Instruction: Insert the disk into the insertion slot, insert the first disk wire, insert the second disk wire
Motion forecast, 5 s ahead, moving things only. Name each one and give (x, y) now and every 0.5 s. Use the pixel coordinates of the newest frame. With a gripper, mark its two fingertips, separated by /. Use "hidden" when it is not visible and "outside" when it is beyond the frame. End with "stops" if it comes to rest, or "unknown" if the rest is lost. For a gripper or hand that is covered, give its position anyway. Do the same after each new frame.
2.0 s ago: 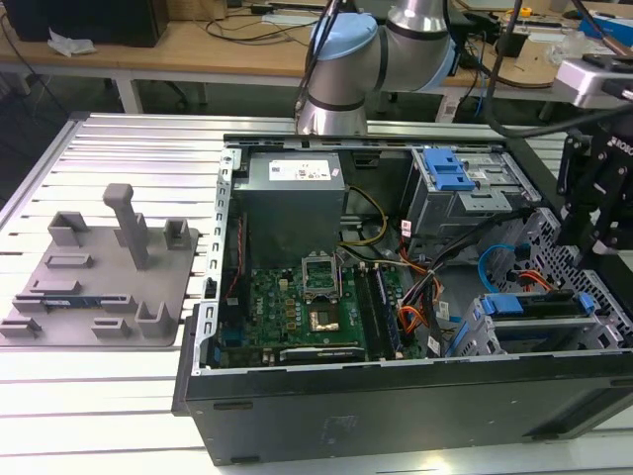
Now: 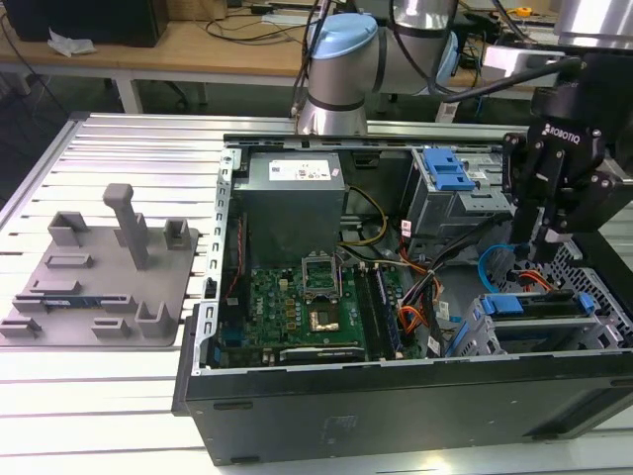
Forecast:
gripper: (518, 243)/(540, 261) (518, 244)/(541, 261) (514, 243)/(536, 260) (514, 244)/(537, 260) (512, 243)/(536, 259) (514, 243)/(531, 255) (514, 244)/(530, 255) (519, 250)/(524, 252) (517, 250)/(521, 253) (512, 247)/(517, 250) (505, 241)/(509, 244)

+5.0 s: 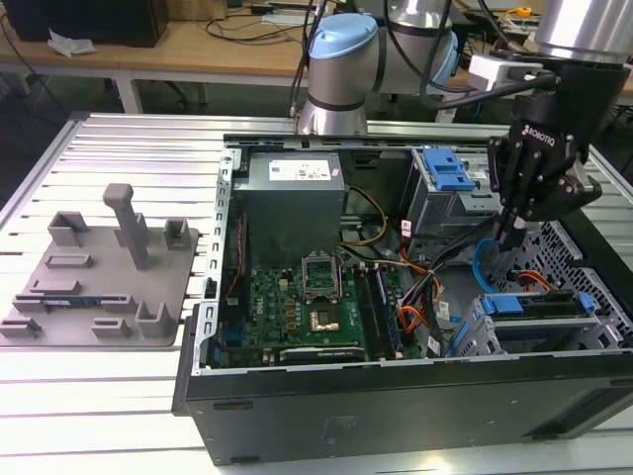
blue SATA cable: (486, 260) (485, 259) (485, 259) (486, 260) (489, 260) (494, 259) (499, 258) (503, 257) (503, 259) stops
gripper: (505, 241)/(509, 244) (501, 238)/(505, 241) (501, 240)/(504, 243) (501, 240)/(504, 243) (511, 241)/(514, 244) (516, 242)/(519, 246) (531, 243)/(534, 246) (533, 242)/(536, 245) (531, 240)/(534, 244) (525, 244)/(528, 248) (531, 252)/(534, 256)

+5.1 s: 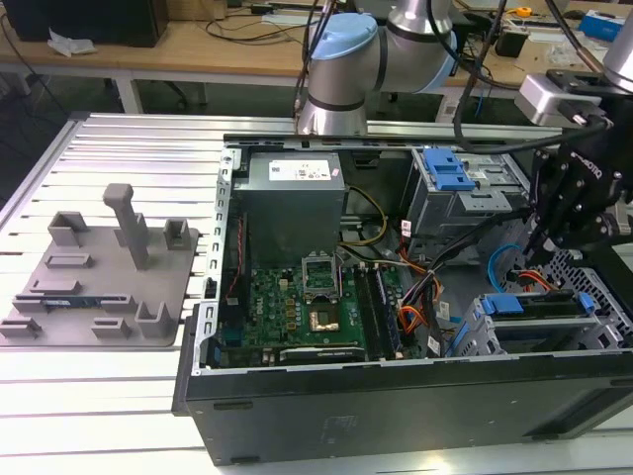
gripper: (533, 255)/(536, 259) (539, 265)/(542, 270) (543, 272)/(545, 277) (544, 275)/(547, 280) (546, 281)/(549, 286) (546, 282)/(549, 288) stops

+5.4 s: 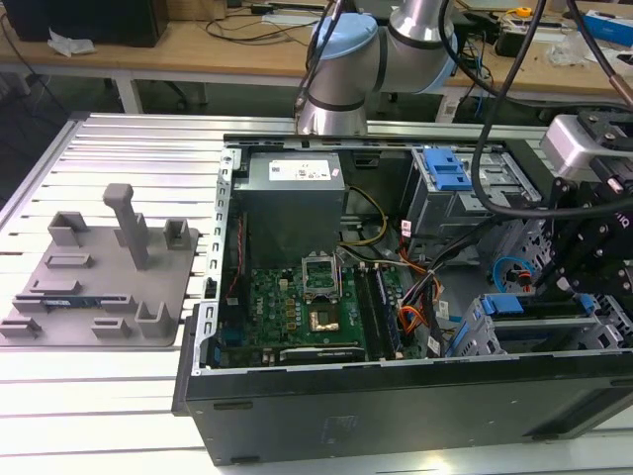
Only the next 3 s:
gripper: (546, 288)/(549, 293) (545, 289)/(548, 295) (544, 291)/(546, 297) (542, 292)/(546, 299) (549, 273)/(558, 291) (563, 255)/(568, 265) (566, 259)/(566, 260)

